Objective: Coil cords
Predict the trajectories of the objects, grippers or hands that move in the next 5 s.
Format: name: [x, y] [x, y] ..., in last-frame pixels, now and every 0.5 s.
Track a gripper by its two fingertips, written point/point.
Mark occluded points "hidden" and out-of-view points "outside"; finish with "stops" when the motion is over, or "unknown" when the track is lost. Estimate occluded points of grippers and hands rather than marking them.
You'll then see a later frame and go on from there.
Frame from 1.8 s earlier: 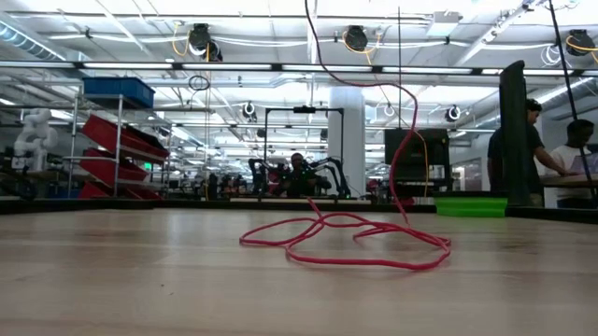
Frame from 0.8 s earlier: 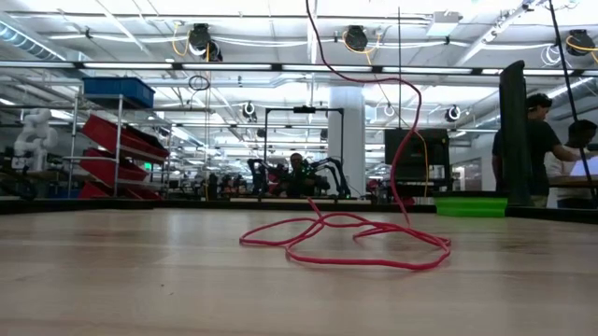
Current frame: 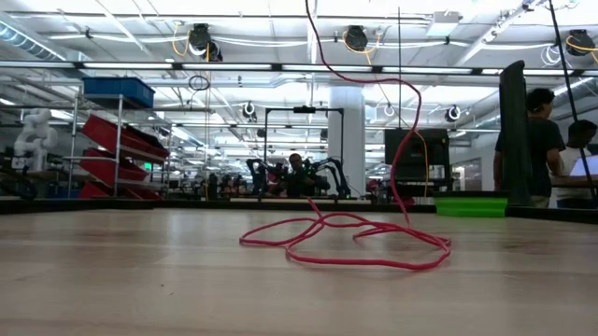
red cord: [363, 220] [363, 220] [363, 220] [363, 220] [363, 220] [365, 219] [363, 216] [357, 211] stops
robot's left gripper: outside outside outside outside outside outside outside outside outside [349, 57]/[366, 38] [361, 59]/[378, 39]

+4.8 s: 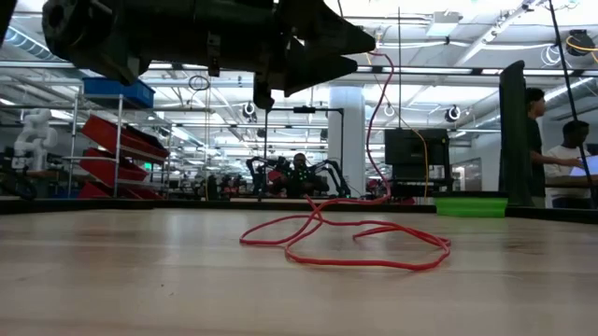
red cord: [355, 211] [355, 211] [355, 211] [355, 211] [355, 211] [354, 212] [351, 212] [349, 209] [348, 206] [347, 199] [346, 195]
robot's left gripper: [356, 63]/[373, 42] [375, 61]/[394, 42] [371, 73]/[390, 57] [377, 63]/[397, 43] [382, 65]/[401, 45] [384, 61]/[396, 50] [388, 57]/[389, 56] [379, 69]/[379, 68] [375, 51]/[375, 51] [370, 1]/[370, 1] outside

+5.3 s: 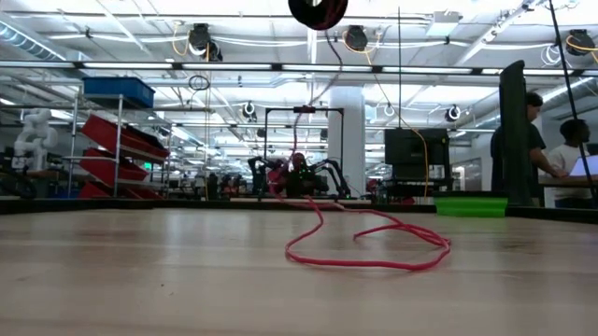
red cord: [344, 197] [335, 200] [330, 202] [333, 201] [336, 201] [336, 201] [339, 201] [349, 202] [344, 204] stops
robot's left gripper: outside outside outside outside outside outside outside outside outside [301, 51]/[319, 38] [346, 113]/[365, 96]

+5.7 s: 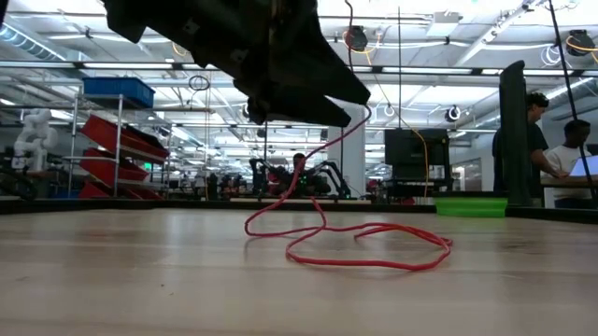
red cord: [343, 205] [343, 205] [343, 205] [343, 205] [343, 204] [346, 203] [352, 202] [359, 200] [363, 199] stops
robot's left gripper: [348, 123]/[365, 101] [361, 136]/[381, 117] [366, 130]/[379, 118] [366, 131]/[377, 121] [369, 128]/[373, 124] [369, 112]/[370, 112] [349, 85]/[349, 85] [347, 98]/[347, 98] [358, 70]/[358, 70] [365, 73]/[365, 73] [372, 58]/[372, 58]

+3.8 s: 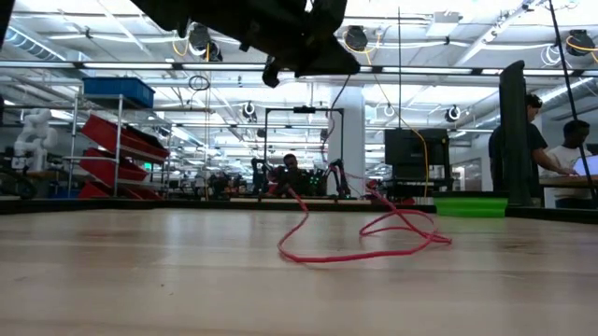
red cord: [363, 200] [363, 199] [363, 198] [363, 197] [363, 196] [363, 195] [364, 194] [368, 191] [372, 187] [377, 183] [381, 177]
black spool: hidden hidden hidden hidden hidden hidden hidden hidden hidden [323, 15] [336, 17]
robot's left gripper: [356, 71]/[356, 71] [363, 77]/[363, 77] [369, 65]/[369, 65] [377, 45]/[377, 45] [378, 42]/[378, 42] [384, 36]/[384, 36] [383, 44]/[383, 44] [393, 31]/[393, 31] outside outside outside
robot's right gripper: outside outside outside outside outside outside outside outside outside [336, 10]/[336, 10] [347, 14]/[347, 14]

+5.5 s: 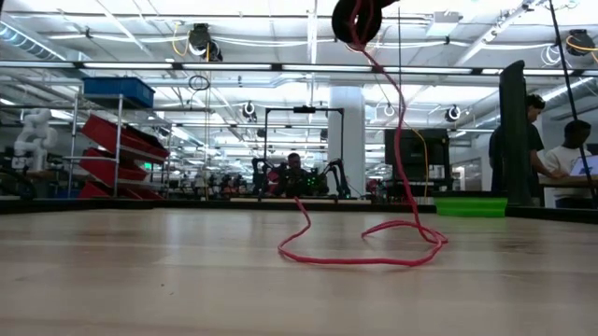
red cord: [381, 173] [346, 170] [342, 143] [338, 117] [330, 110] [322, 103] [322, 106] [352, 147] [383, 189] [391, 192] [404, 194]
black spool: [357, 21] [359, 20] [356, 15] [353, 11] [346, 7] [339, 3] [334, 0] [342, 0] [350, 0] hidden hidden
robot's left gripper: outside outside outside outside outside outside outside outside outside outside [297, 1]/outside
robot's right gripper: [368, 14]/[368, 14] [370, 14]/[370, 14] [365, 10]/[365, 10] [364, 5]/[364, 5] outside outside outside outside outside outside outside

